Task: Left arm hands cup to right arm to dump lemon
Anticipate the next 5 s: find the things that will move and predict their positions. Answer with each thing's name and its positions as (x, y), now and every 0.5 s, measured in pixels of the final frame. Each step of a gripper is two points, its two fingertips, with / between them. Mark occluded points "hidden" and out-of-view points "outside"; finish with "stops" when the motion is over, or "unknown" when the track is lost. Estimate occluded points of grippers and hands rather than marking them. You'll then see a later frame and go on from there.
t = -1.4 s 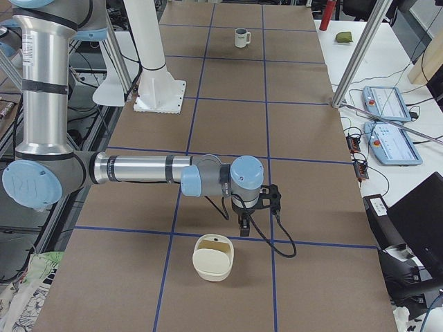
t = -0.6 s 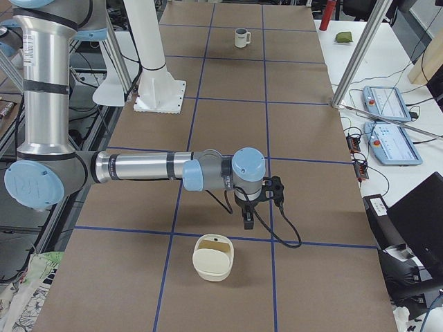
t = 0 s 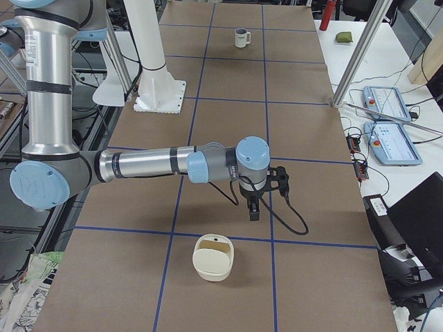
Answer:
white mug: (242, 38) (242, 38) (242, 38) (242, 38) (242, 38) (246, 38) (257, 30) (267, 34) (272, 45) (270, 52) (265, 58)
robot's left gripper: outside/(251, 4) (244, 14)/(244, 19) (241, 23)/(241, 29) (241, 28)/(241, 34) (240, 33)/(240, 37) (242, 36)/(242, 36) (255, 26)/(255, 26) (266, 27)/(266, 27) (269, 43)/(269, 43) (264, 53)/(265, 53) (259, 58)/(260, 58)
robot's right gripper: (250, 192)/(254, 216) (249, 190)/(252, 213) (250, 186)/(254, 210) (251, 186)/(254, 209) (251, 184)/(255, 208) (254, 176)/(259, 199) (265, 158)/(274, 179) (273, 129)/(285, 145) (270, 95)/(282, 107) (254, 73)/(265, 83) (246, 68)/(258, 77)

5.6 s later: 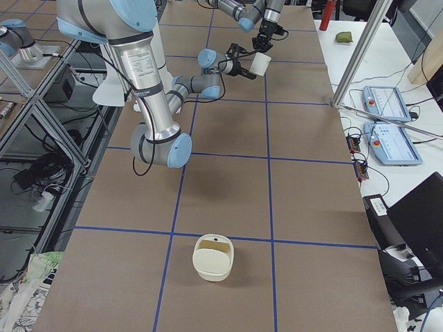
white mug: (260, 64) (256, 67) (253, 69) (250, 71) (250, 71) (250, 71) (254, 72) (257, 80) (257, 105) (257, 130) (252, 160)
robot's left gripper: (256, 62)/(256, 62) (251, 65)/(252, 66) (248, 68)/(248, 68) (246, 69)/(246, 69) (245, 69)/(245, 69) (243, 69)/(246, 70) (242, 65)/(252, 69) (255, 56)/(266, 58) (265, 50)/(276, 51) (271, 49)/(281, 49) (273, 49)/(282, 50)
robot's right gripper: (244, 71)/(255, 77) (244, 72)/(255, 78) (244, 72)/(255, 78) (244, 73)/(255, 79) (244, 74)/(255, 80) (245, 74)/(256, 80) (246, 75)/(256, 81) (256, 79)/(266, 85) (268, 102)/(277, 108) (264, 134)/(272, 144) (244, 168)/(249, 186)

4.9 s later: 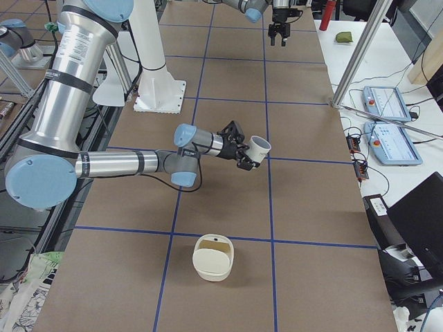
white mug: (258, 149) (229, 200) (221, 211) (216, 216) (211, 222) (210, 223) (209, 223) (209, 223) (209, 220) (206, 220) (204, 219)
yellow lemon: hidden (226, 207) (221, 212) (216, 218) (211, 223) hidden hidden hidden hidden hidden (206, 241)
robot's right gripper: (248, 160)/(254, 175) (226, 195)/(230, 217) (209, 206)/(210, 230) (209, 203)/(207, 225) (212, 206)/(206, 223) (212, 206)/(205, 222) (212, 207)/(204, 221) (215, 210)/(205, 219) (218, 211)/(207, 216) (213, 211)/(203, 211) (212, 213)/(202, 211)

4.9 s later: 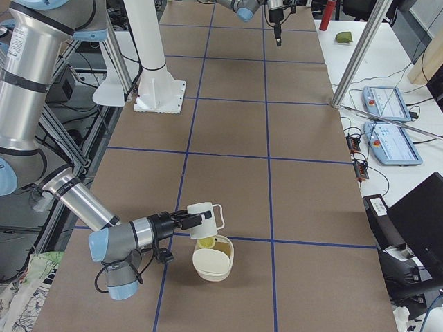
white mug: (203, 220) (207, 217) (212, 215) (215, 213) (217, 209) (235, 191) (253, 172) (277, 154) (306, 137) (307, 116) (289, 95)
robot's left gripper: (279, 46)/(278, 49) (278, 48)/(278, 52) (278, 48)/(278, 52) (278, 48)/(278, 52) (278, 48)/(277, 52) (278, 49)/(277, 52) (276, 49)/(276, 53) (274, 49)/(274, 54) (273, 50)/(273, 54) stops
robot's right gripper: (212, 213)/(201, 211) (214, 215)/(203, 210) (217, 212)/(207, 208) (223, 203)/(214, 207) (218, 195)/(213, 208) (214, 185)/(215, 205) (235, 171)/(238, 194) (275, 142)/(280, 165) (304, 136)/(312, 153) (305, 122)/(313, 132) (285, 97)/(290, 102)

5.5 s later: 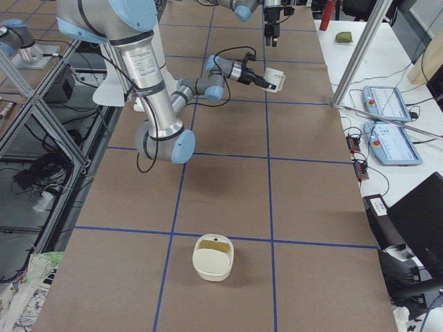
white mug: (273, 80) (269, 77) (266, 74) (266, 74) (265, 73) (265, 72) (266, 71) (267, 71) (278, 63) (289, 56) (287, 48)
robot's left gripper: (268, 49)/(273, 50) (266, 51)/(273, 52) (267, 57)/(274, 59) (262, 64)/(268, 66) (259, 68)/(264, 69) (259, 70)/(262, 71) (261, 71)/(261, 71) (263, 70)/(263, 70) (277, 58)/(277, 58) (288, 52)/(288, 52) (293, 43)/(293, 43)
robot's right gripper: (272, 85)/(276, 89) (267, 80)/(271, 83) (264, 79)/(267, 82) (264, 78)/(267, 81) (264, 77)/(267, 80) (264, 77)/(267, 80) (264, 77)/(267, 80) (263, 79)/(267, 82) (263, 79)/(267, 82) (266, 72)/(271, 77) (276, 75)/(283, 84)

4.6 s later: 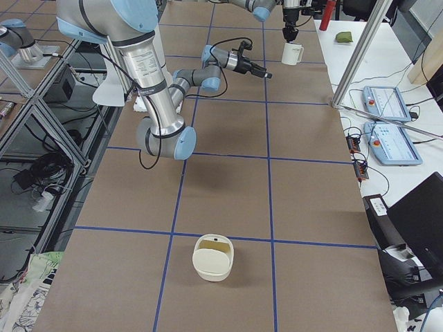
white mug: (292, 54) (286, 46) (279, 38) (266, 33) (251, 32) (246, 33) (242, 35) stops
robot's left gripper: (289, 51)/(289, 51) (293, 40)/(294, 41) (286, 32)/(286, 32) (266, 28)/(265, 28) (249, 28)/(249, 29) (244, 29)/(244, 30) (242, 31)/(242, 32) (244, 28)/(243, 33) (258, 13)/(254, 19) outside outside
robot's right gripper: (268, 71)/(274, 77) (279, 77)/(287, 87) (285, 93)/(292, 108) (276, 118)/(280, 137) (259, 135)/(263, 154) (253, 145)/(258, 164) (252, 148)/(257, 167) (254, 150)/(258, 170) (257, 157)/(262, 177) (253, 179)/(256, 201) (237, 201)/(240, 224)

